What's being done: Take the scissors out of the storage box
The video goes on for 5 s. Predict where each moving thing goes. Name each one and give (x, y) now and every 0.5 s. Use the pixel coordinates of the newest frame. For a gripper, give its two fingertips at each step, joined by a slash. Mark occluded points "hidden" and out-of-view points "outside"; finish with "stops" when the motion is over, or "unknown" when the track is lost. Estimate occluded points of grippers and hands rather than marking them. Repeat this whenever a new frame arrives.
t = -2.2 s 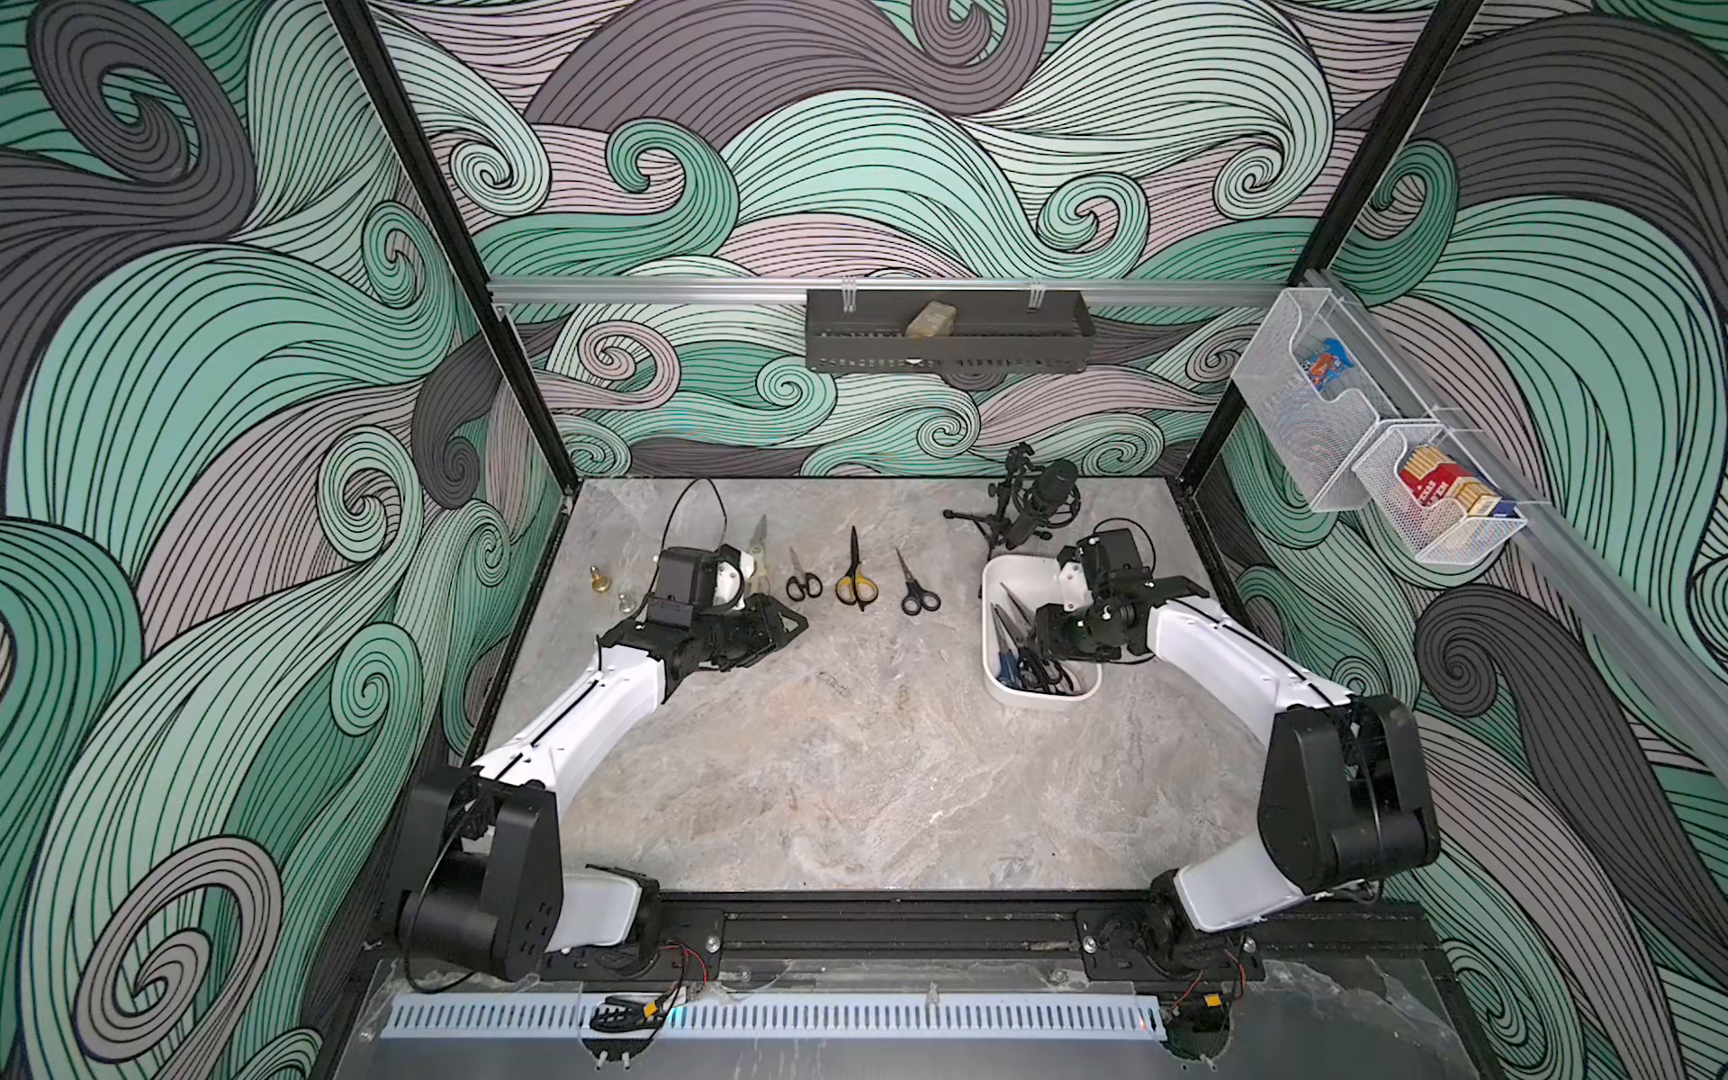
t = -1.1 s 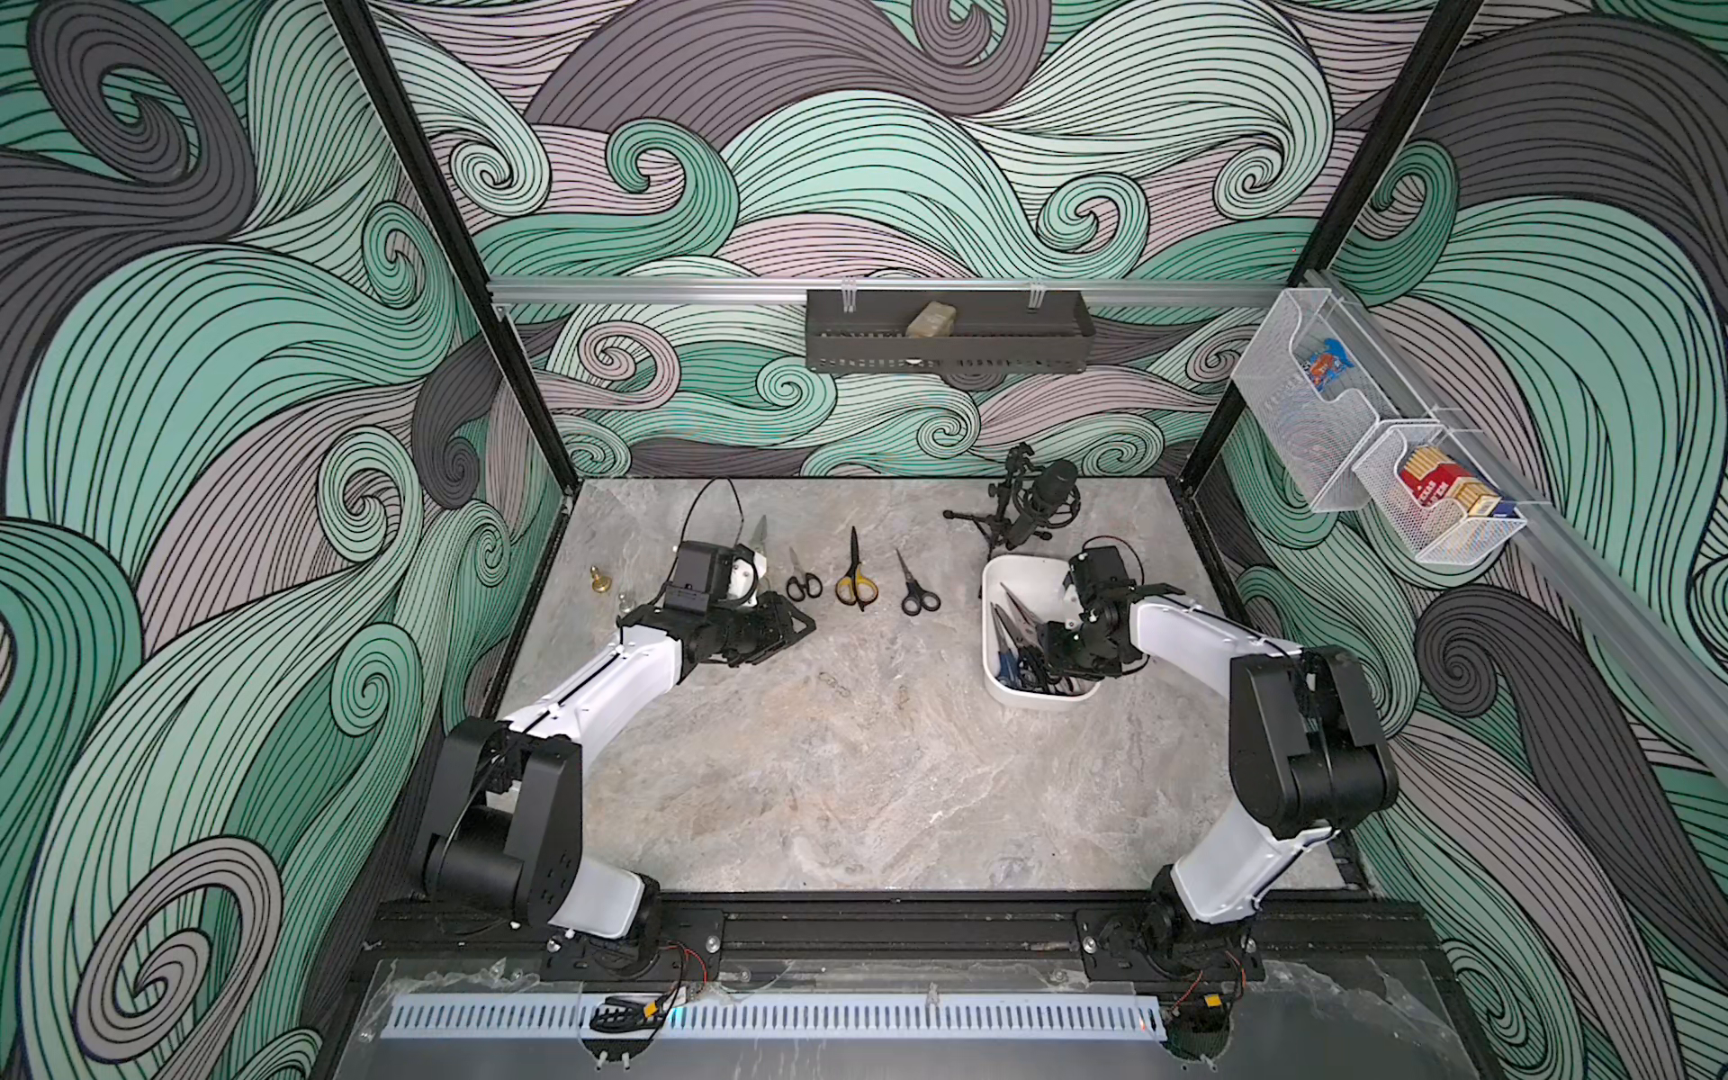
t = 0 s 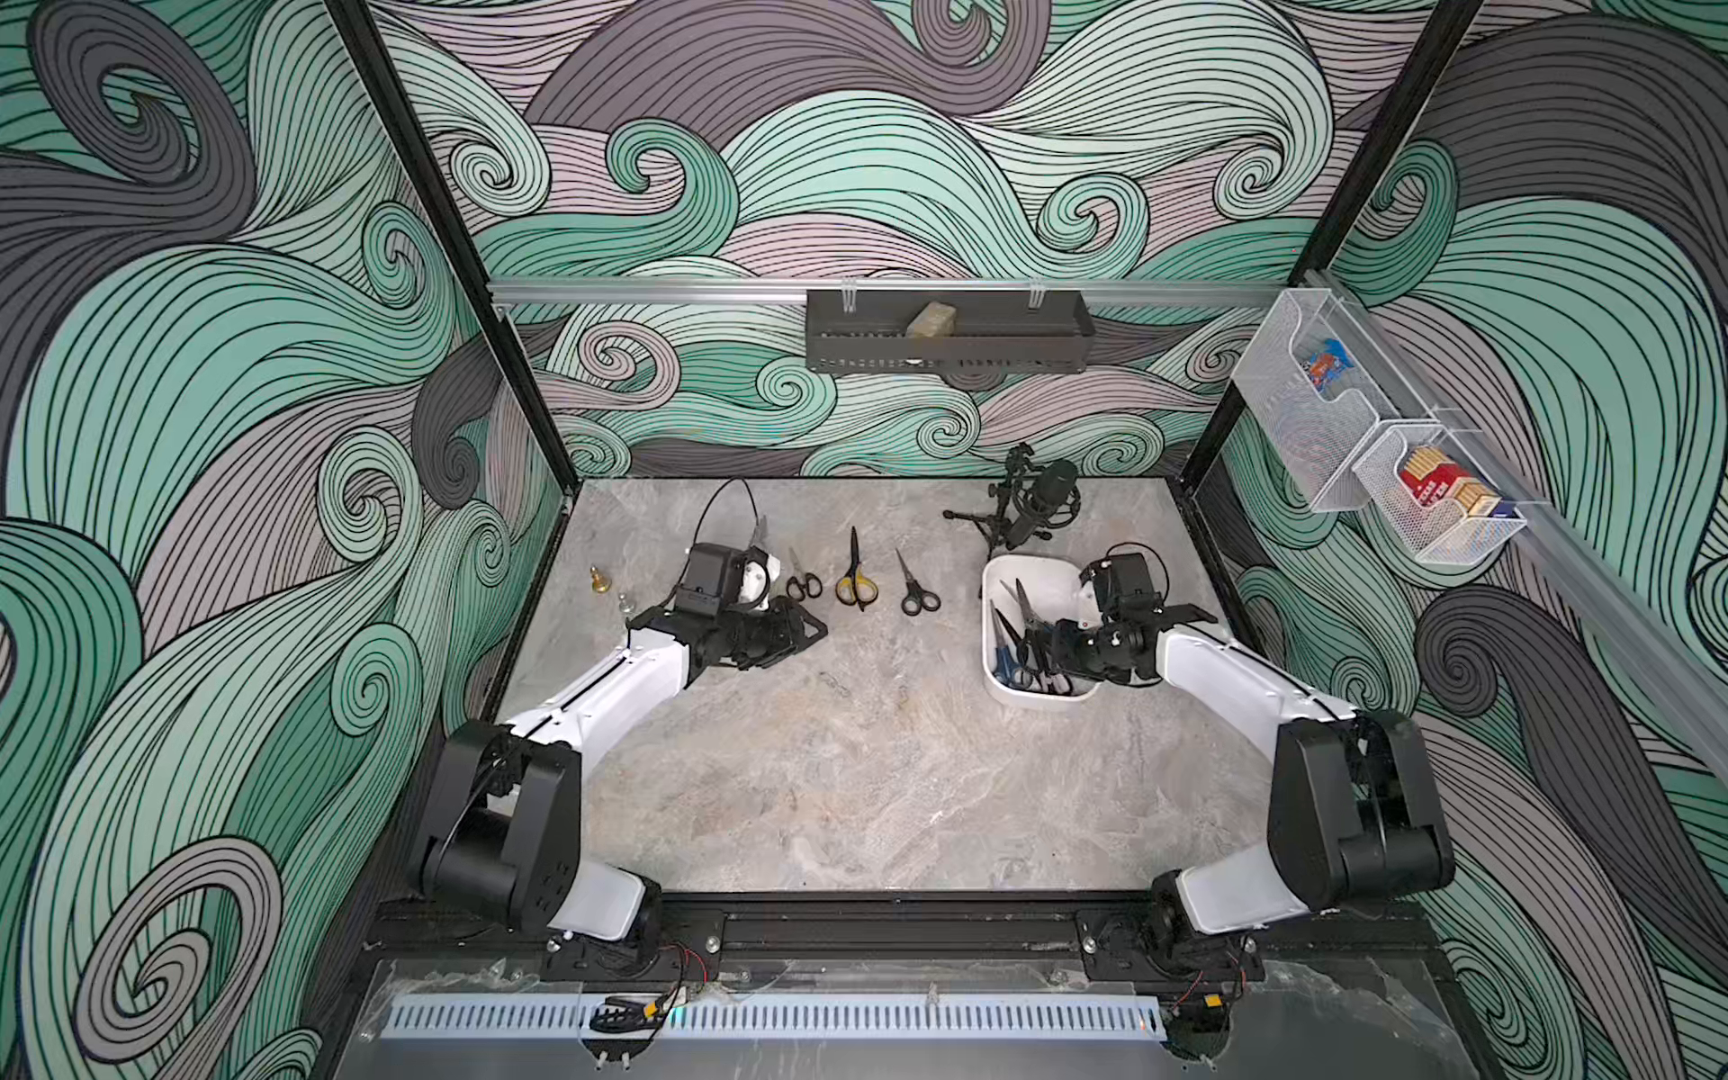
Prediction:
large black-handled scissors: (1034, 629) (989, 620) (918, 618) (907, 621) (902, 621) (903, 621) (879, 626) (775, 645) (756, 670) (747, 679) (740, 686)
left gripper: (829, 626)/(813, 643) (861, 632)/(844, 649) (888, 632)/(875, 651) (899, 632)/(888, 652) (905, 633)/(897, 653) (906, 635)/(899, 650) (876, 641)/(871, 652) (772, 656)/(767, 667) (751, 683)/(745, 694) (739, 680)/(730, 697) (729, 663)/(720, 686)
right gripper: (1048, 643)/(1050, 656) (1005, 634)/(1008, 647) (937, 634)/(940, 645) (926, 634)/(929, 648) (920, 634)/(923, 648) (919, 633)/(922, 649) (923, 629)/(929, 655) (923, 629)/(942, 659) (923, 661)/(942, 686) (926, 661)/(945, 686) (941, 653)/(958, 679)

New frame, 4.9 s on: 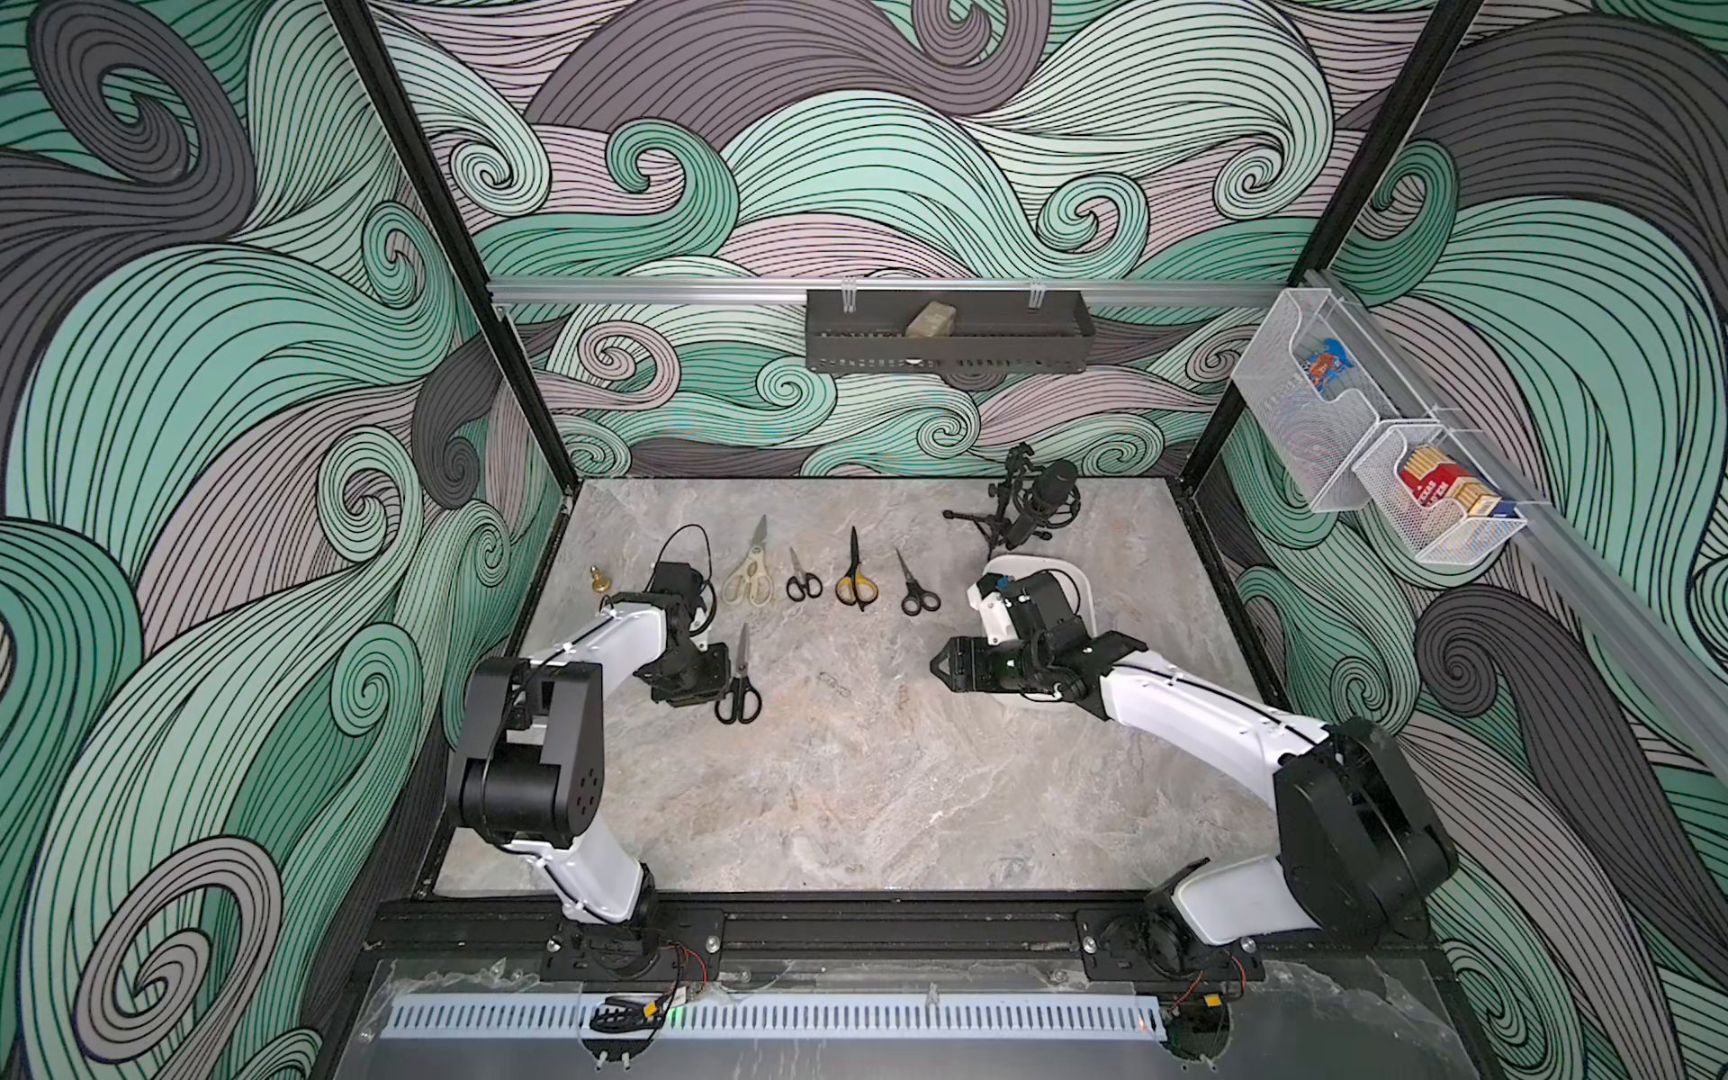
large dark blue scissors: hidden hidden (1040, 643) (1040, 643) (1040, 643) (1040, 636) (1009, 640) (957, 649) (872, 680) (831, 696) (823, 692)
left gripper: (729, 678)/(718, 699) (758, 650)/(746, 672) (806, 653)/(788, 672) (810, 649)/(791, 668) (808, 648)/(791, 667) (807, 648)/(791, 667) (796, 648)/(780, 667) (777, 648)/(761, 667) (748, 641)/(733, 663) (733, 643)/(718, 665) (734, 649)/(718, 671)
right gripper: (929, 661)/(948, 686) (982, 639)/(994, 665) (1030, 628)/(1037, 652) (1034, 631)/(1042, 655) (1034, 636)/(1042, 656) (1034, 640)/(1042, 653) (1002, 648)/(1009, 663) (949, 662)/(955, 678) (871, 703)/(879, 718) (825, 715)/(834, 730) (812, 684)/(823, 703)

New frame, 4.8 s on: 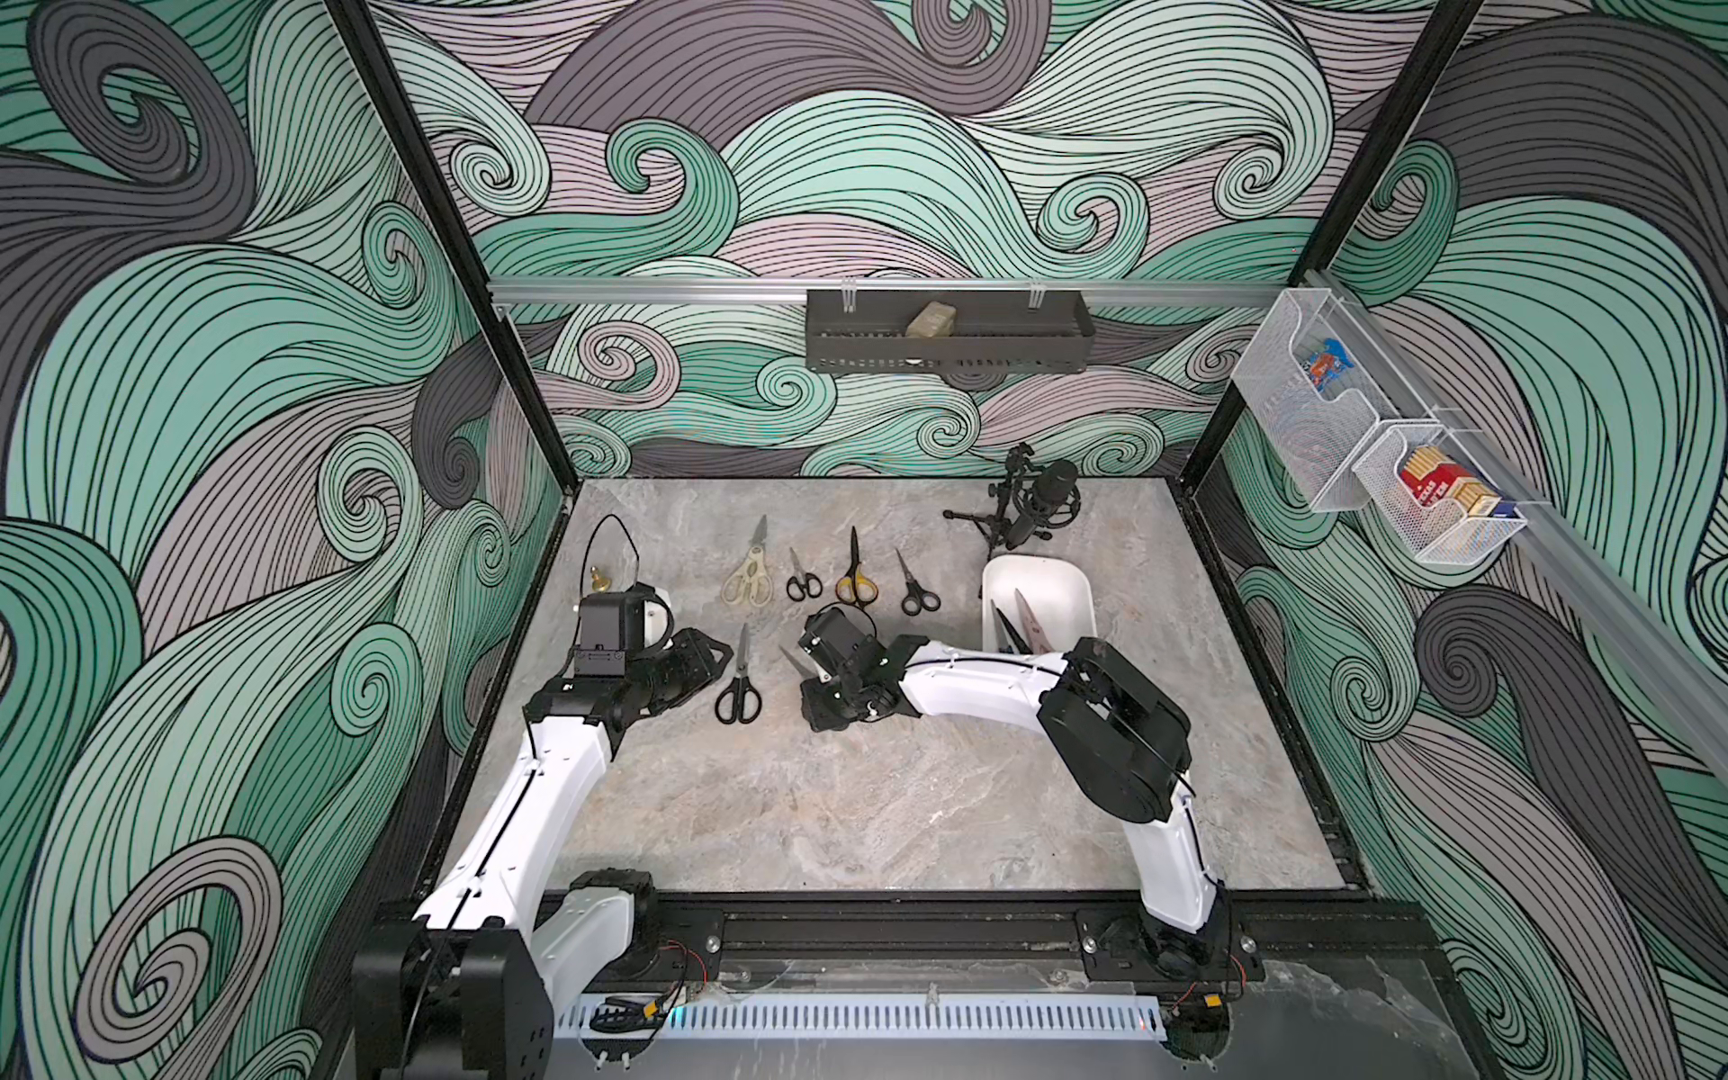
right gripper: (810, 707)/(821, 724) (815, 648)/(826, 672) (818, 691)/(834, 713) (818, 707)/(832, 726) (789, 721)/(805, 740) (776, 724)/(793, 742) (879, 648)/(895, 671) (989, 627)/(1002, 652) (1023, 634)/(1036, 657) (1010, 646)/(1025, 666) (999, 654)/(1015, 674)

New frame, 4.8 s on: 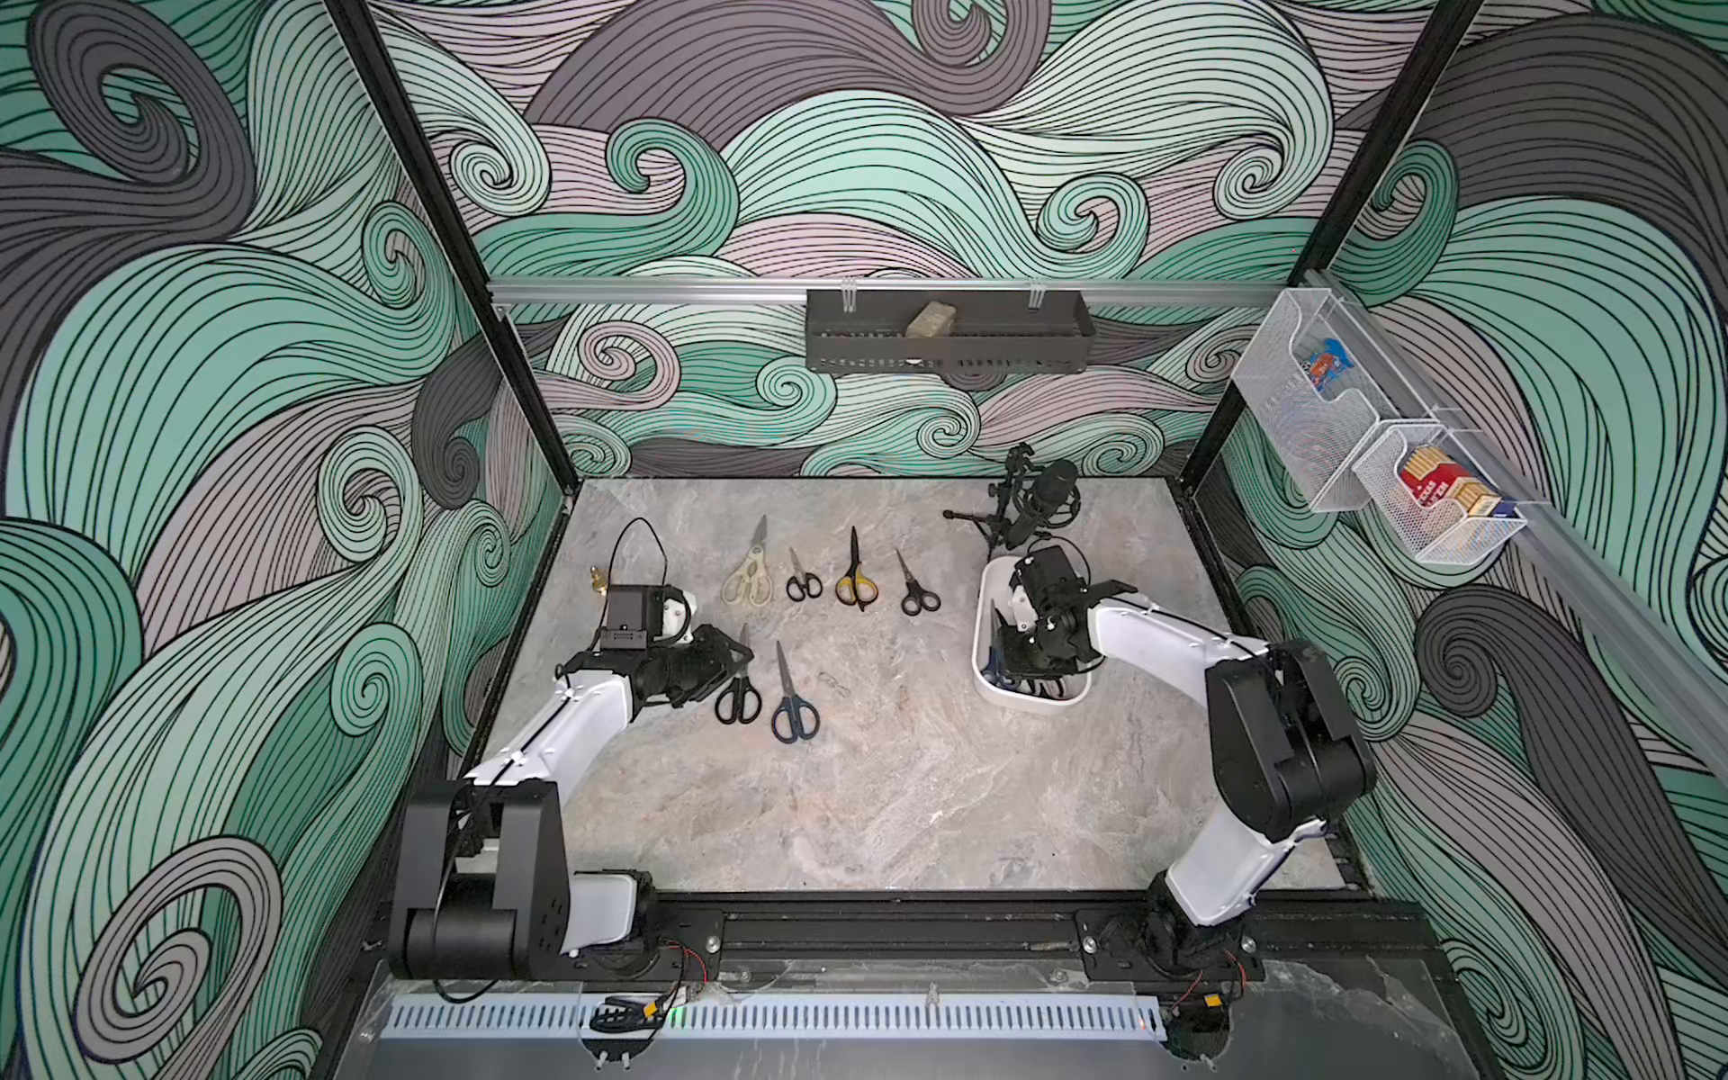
pink scissors: (1037, 661) (1033, 661) (1032, 661) (1035, 660) (1037, 659) (1037, 658) (1037, 656) (1037, 656) (1037, 639) (1037, 622) (988, 644)

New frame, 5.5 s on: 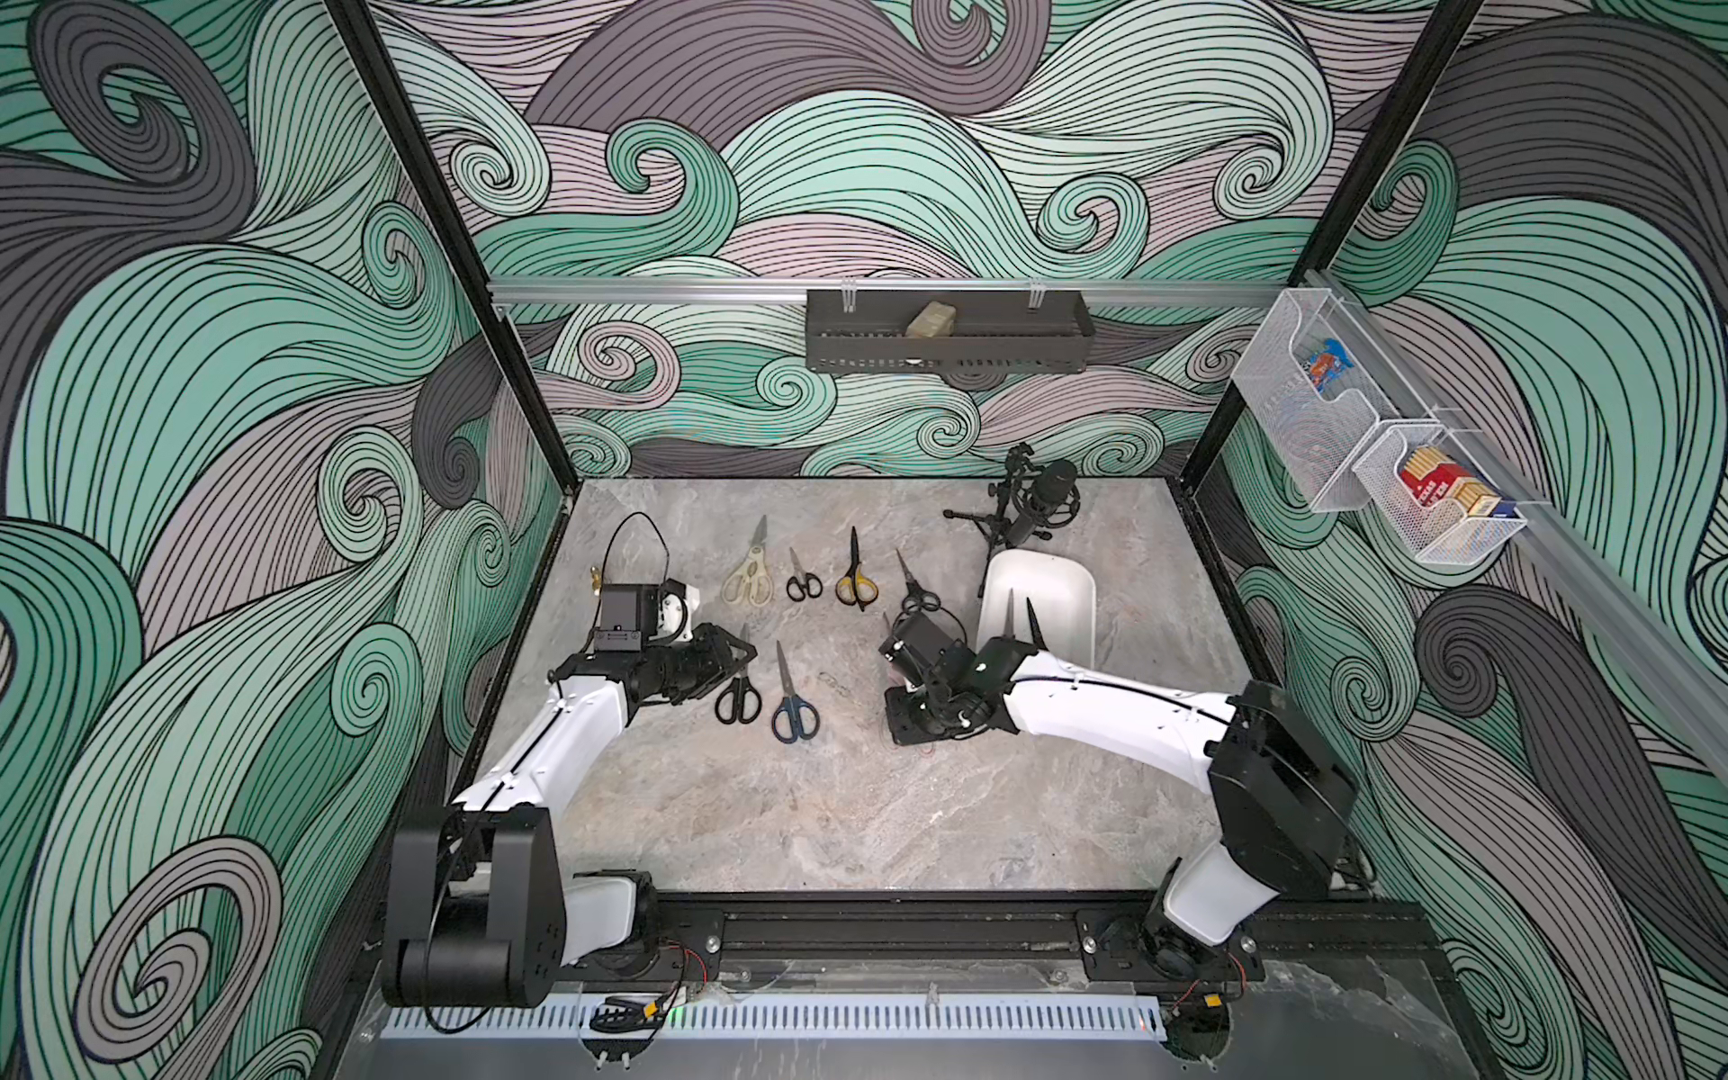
pink scissors: (907, 691) (883, 691) (859, 691) stops
right gripper: (891, 721)/(902, 737) (866, 720)/(876, 736) (840, 718)/(851, 735) (833, 708)/(844, 730) (871, 633)/(879, 658) (974, 616)/(984, 638) (1015, 630)/(1027, 652) stops

